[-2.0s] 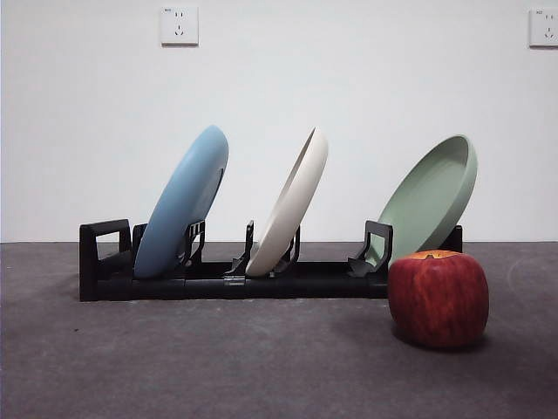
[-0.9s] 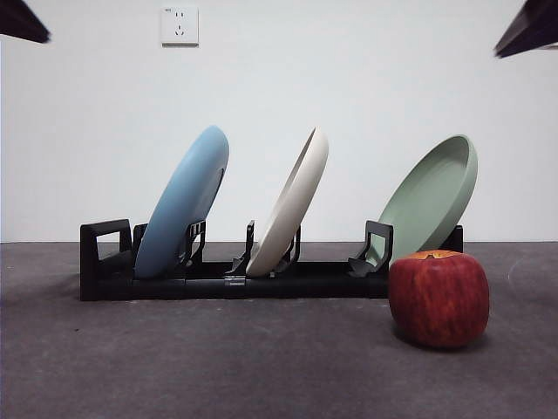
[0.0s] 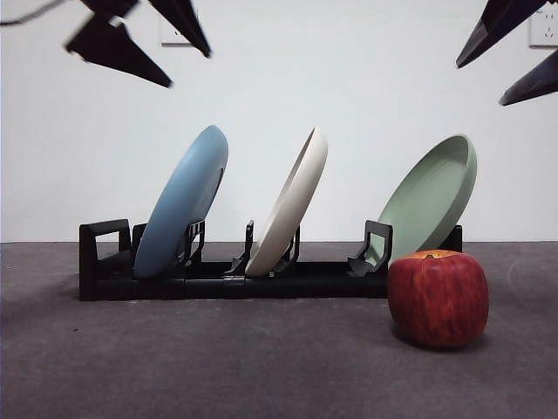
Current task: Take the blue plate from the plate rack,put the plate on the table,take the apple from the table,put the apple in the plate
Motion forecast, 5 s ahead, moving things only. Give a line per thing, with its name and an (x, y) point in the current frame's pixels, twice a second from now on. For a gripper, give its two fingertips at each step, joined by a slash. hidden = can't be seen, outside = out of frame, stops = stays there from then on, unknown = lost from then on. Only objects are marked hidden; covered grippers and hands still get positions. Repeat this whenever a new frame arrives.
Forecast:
blue plate: (181, 202) (182, 200) (206, 141) (168, 26) (166, 4) (191, 249) (200, 326) (200, 333) stops
red apple: (439, 299) (439, 299) (439, 299) (439, 299) (439, 299) (439, 299) (439, 299) (439, 299) (439, 299) (431, 283) (313, 162)
left gripper: (209, 56)/(171, 86) (234, 139)/(193, 152) (243, 86)/(227, 85) outside outside (272, 246)/(266, 235) (268, 353)/(262, 335) (358, 42)/(273, 34) outside outside outside
right gripper: (458, 66)/(500, 103) (459, 67)/(501, 104) (459, 67)/(501, 104) (459, 68)/(502, 105) (459, 68)/(502, 105) (459, 68)/(502, 105) (469, 83)/(515, 122) (437, 100)/(510, 143) (376, 227)/(464, 238) (379, 303)/(467, 288) (261, 174)/(347, 178)

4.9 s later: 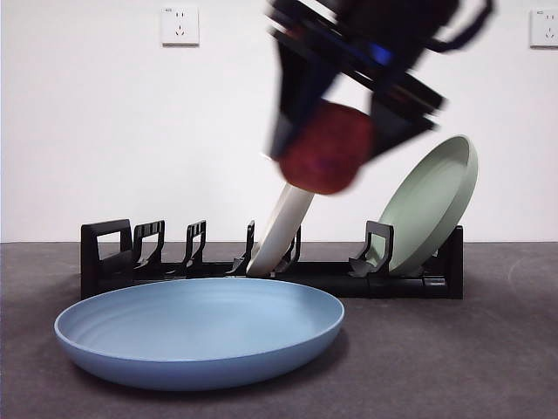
red apple: (324, 147) (230, 270) (204, 295) (198, 295) stops
left gripper: outside outside outside outside outside (67, 71)/(59, 82) (73, 61)/(65, 72) (8, 6)/(3, 16) outside outside outside
right gripper: (273, 158)/(358, 164) (176, 292)/(263, 280) (150, 319)/(242, 308) (261, 89)/(336, 111) outside (499, 84)/(504, 92) (502, 81)/(507, 89) (501, 81)/(507, 89) (502, 80)/(507, 89) (503, 82)/(508, 90) (508, 84)/(514, 93)

